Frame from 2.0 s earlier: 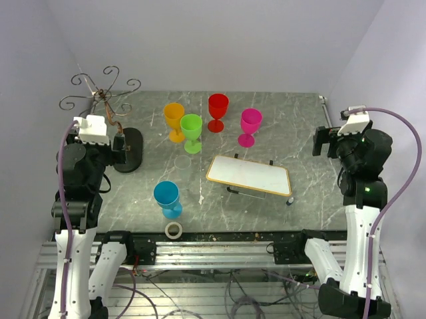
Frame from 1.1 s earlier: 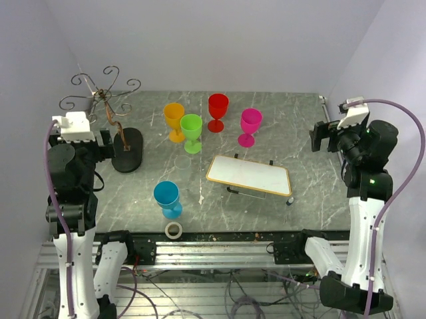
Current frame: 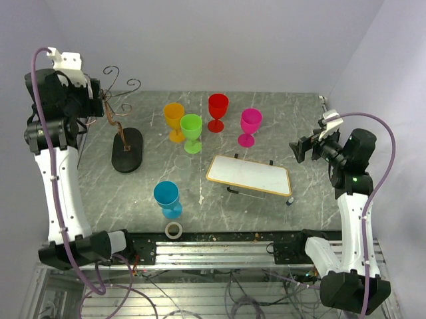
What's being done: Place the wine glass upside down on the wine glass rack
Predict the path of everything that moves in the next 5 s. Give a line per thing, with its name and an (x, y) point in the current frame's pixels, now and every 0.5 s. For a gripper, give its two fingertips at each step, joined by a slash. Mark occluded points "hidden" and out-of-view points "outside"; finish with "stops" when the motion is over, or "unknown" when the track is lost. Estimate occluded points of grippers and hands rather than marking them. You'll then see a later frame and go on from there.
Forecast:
wire wine glass rack with black base: (112, 121) (112, 121) (112, 121) (120, 118) (131, 120) (131, 120) (130, 121) (124, 121) (120, 122) stops
robot's left gripper: (75, 98)/(101, 100) (86, 87)/(103, 90) (101, 89)/(106, 90) (115, 88)/(115, 88) (133, 90)/(133, 90) (131, 90)/(131, 90) (132, 91)/(132, 91) (120, 90)/(121, 90) (112, 93)/(126, 93) (102, 93)/(129, 95) (94, 88)/(123, 92)
robot's right gripper: (290, 143)/(313, 130) (290, 143)/(312, 131) (289, 143)/(312, 131) (290, 143)/(312, 131) (290, 143)/(312, 132) (289, 144)/(311, 132) (289, 144)/(311, 133) (286, 145)/(307, 134) (274, 133)/(293, 123) (259, 106)/(270, 103) (256, 117)/(260, 116)

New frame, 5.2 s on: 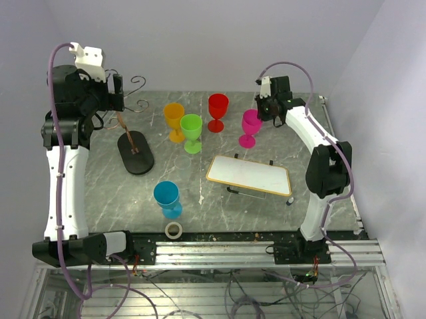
pink wine glass: (250, 127) (256, 105) (263, 69) (247, 69) (244, 73) (244, 76) (240, 82) (197, 62) (141, 45) (78, 46) (67, 52)
robot's left gripper: (94, 88)/(122, 92) (110, 83)/(136, 90) (152, 79)/(171, 86) (193, 81)/(208, 88) (211, 87)/(217, 89) (216, 88)/(217, 88) (212, 88)/(212, 88) (172, 68)/(172, 68) (106, 47)/(106, 47) (41, 53)/(41, 53) (34, 47)/(34, 47)
robot's right gripper: (258, 117)/(259, 117) (271, 89)/(272, 89) (279, 58)/(280, 57) (263, 57)/(264, 56) (259, 63)/(259, 62) (259, 64)/(259, 63) (255, 71)/(262, 65) (259, 75)/(274, 62) (259, 103)/(275, 87) (255, 146)/(268, 130) (256, 148)/(269, 132)

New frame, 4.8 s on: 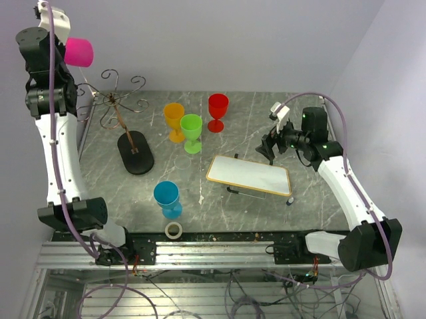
pink wine glass: (66, 50) (68, 54) (89, 68) (104, 81) (108, 87) (117, 89) (121, 90) (126, 92) (134, 91) (140, 91) (136, 88)
robot's left gripper: (34, 52)/(34, 52) (41, 46)/(41, 46) (75, 57)/(75, 57) (90, 68)/(90, 68) (94, 73)/(94, 73) (104, 72)/(104, 72) (108, 73)/(108, 73) (115, 74)/(115, 74) (122, 73)/(122, 73) (129, 74)/(129, 74) (122, 70)/(122, 70)

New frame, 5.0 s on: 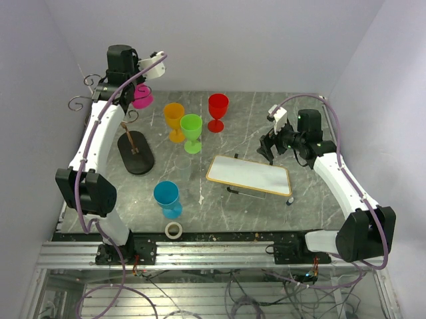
pink wine glass: (136, 88) (134, 92) (129, 92) stops
blue wine glass: (168, 199) (168, 199) (168, 199) (168, 199) (168, 199) (168, 199) (168, 199) (166, 198) (156, 196) (150, 175) (165, 140)
robot's left gripper: (123, 70)/(123, 70) (121, 75)/(121, 75) (122, 76)/(125, 81) (112, 67)/(126, 86) (119, 84)/(138, 103) (145, 147)/(154, 163) (156, 175)/(161, 189) (163, 184)/(164, 187) (154, 182)/(154, 182) (143, 163)/(143, 163) (152, 126)/(152, 126)
robot's right gripper: (257, 150)/(271, 135) (258, 150)/(272, 135) (258, 149)/(272, 134) (258, 150)/(273, 135) (260, 148)/(275, 134) (269, 144)/(285, 132) (276, 142)/(292, 130) (277, 141)/(294, 130) (280, 142)/(297, 131) (282, 130)/(298, 115) (266, 118)/(279, 100)

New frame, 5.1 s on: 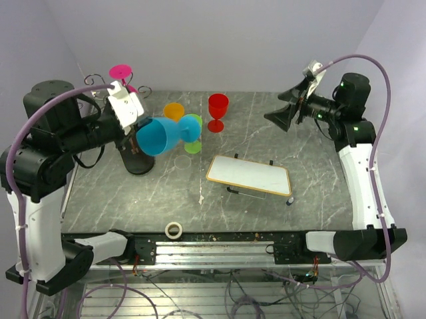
blue wine glass: (167, 134) (187, 89) (190, 86) (191, 88) (196, 94) (215, 121) (224, 158) (223, 163) (223, 164) (214, 145) (190, 102)
robot's left gripper: (154, 119)/(154, 119) (168, 77)/(168, 77) (171, 75)/(171, 75) (172, 77)/(172, 77) (170, 78)/(176, 85) (164, 94)/(176, 121) (193, 123)/(194, 142) (211, 127)/(211, 140) (214, 135)/(214, 135) (208, 131)/(208, 131) (160, 80)/(160, 80)
robot's right gripper: (264, 114)/(277, 96) (234, 98)/(241, 84) (218, 89)/(221, 80) (214, 86)/(217, 82) (220, 82)/(220, 82) (235, 99)/(235, 98) (230, 128)/(229, 127) (222, 133)/(222, 132) (221, 134)/(220, 133) (227, 137)/(225, 114) (253, 128)/(262, 108)

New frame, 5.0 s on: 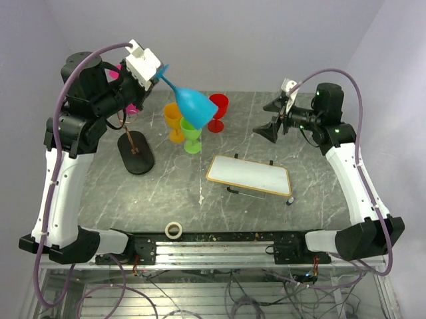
blue wine glass: (190, 101) (167, 72) (155, 85) (148, 94) (145, 99) (146, 102) (152, 105) (154, 105) (151, 104) (147, 107) (144, 111)
robot's left gripper: (159, 79)/(159, 79) (143, 57)/(143, 57) (143, 69)/(143, 69) (134, 77)/(134, 77) (130, 83)/(130, 83) (130, 85)/(130, 85) (138, 88)/(138, 88) (143, 87)/(143, 87) (139, 86)/(139, 86) (138, 86)/(139, 88) (137, 90)/(139, 94)
robot's right gripper: (253, 129)/(262, 108) (275, 138)/(290, 123) (275, 144)/(288, 129) stops

